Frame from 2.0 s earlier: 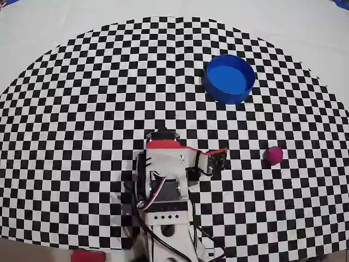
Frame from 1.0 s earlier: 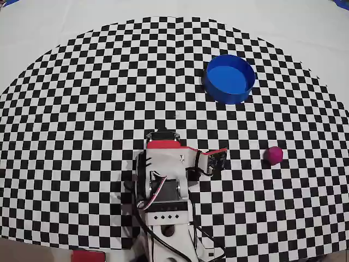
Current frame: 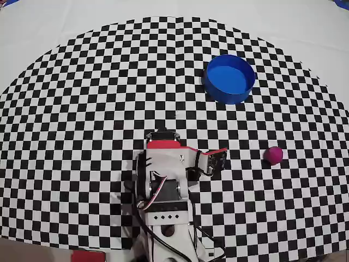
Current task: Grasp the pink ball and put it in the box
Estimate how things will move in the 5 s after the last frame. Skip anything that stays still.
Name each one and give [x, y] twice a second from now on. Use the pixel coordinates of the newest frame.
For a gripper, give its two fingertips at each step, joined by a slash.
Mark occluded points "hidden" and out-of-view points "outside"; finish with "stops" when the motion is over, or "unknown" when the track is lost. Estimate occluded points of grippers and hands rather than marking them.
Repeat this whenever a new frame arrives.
gripper: [166, 116]/[166, 116] [166, 116]/[166, 116] [166, 116]/[166, 116] [166, 116]/[166, 116] [165, 103]/[165, 103] [163, 75]/[163, 75] [164, 67]/[164, 67] [169, 67]/[169, 67] [170, 68]/[170, 68] [171, 65]/[147, 66] [178, 65]/[151, 65]

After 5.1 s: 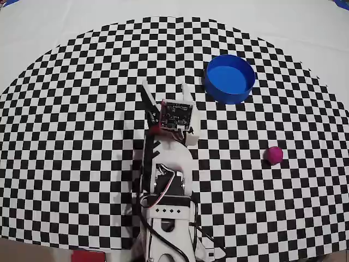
gripper: [182, 65]/[155, 65] [208, 68]/[182, 63] [232, 75]/[206, 67] [257, 86]/[232, 74] [282, 103]/[261, 87] [298, 117]/[278, 99] [306, 127]/[288, 107] [311, 133]/[294, 112] [313, 138]/[297, 117] [309, 144]/[293, 123] [304, 149]/[290, 129]

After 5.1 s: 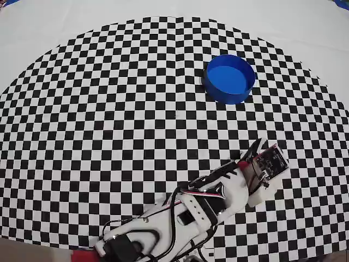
gripper: [303, 150]/[289, 131] [298, 155]/[284, 136] [298, 153]/[284, 135] [300, 152]/[286, 134] [302, 151]/[289, 133] [305, 152]/[292, 135] [307, 151]/[294, 134] [307, 152]/[294, 135] [311, 149]/[298, 132] stops

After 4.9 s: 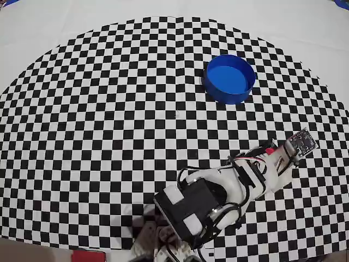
gripper: [312, 149]/[299, 132] [311, 149]/[299, 133] [309, 148]/[297, 132] [308, 148]/[295, 132] [307, 148]/[294, 132] [307, 147]/[295, 131] [308, 147]/[295, 131] [307, 148]/[294, 132] [307, 148]/[294, 132] [307, 148]/[296, 134] [308, 147]/[302, 140]

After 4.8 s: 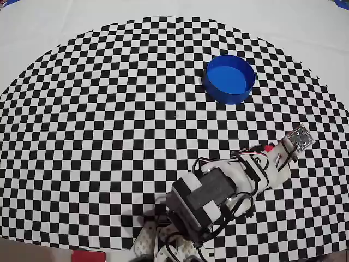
gripper: [308, 147]/[301, 140] [308, 147]/[302, 139] [314, 141]/[308, 133] [317, 137]/[311, 129] [320, 138]/[314, 129] [319, 138]/[313, 129] [307, 122]/[299, 115] [289, 105]/[280, 99] [271, 89]/[262, 83] [260, 81]/[250, 77] [250, 77]/[240, 73]

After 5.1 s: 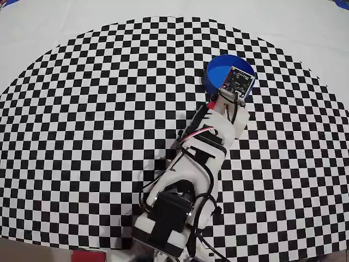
gripper: [250, 77]/[240, 73] [242, 73]/[231, 70] [241, 74]/[230, 71] [243, 67]/[232, 64] [246, 61]/[236, 58] [248, 56]/[238, 53] [250, 52]/[240, 48] [251, 49]/[242, 46] stops

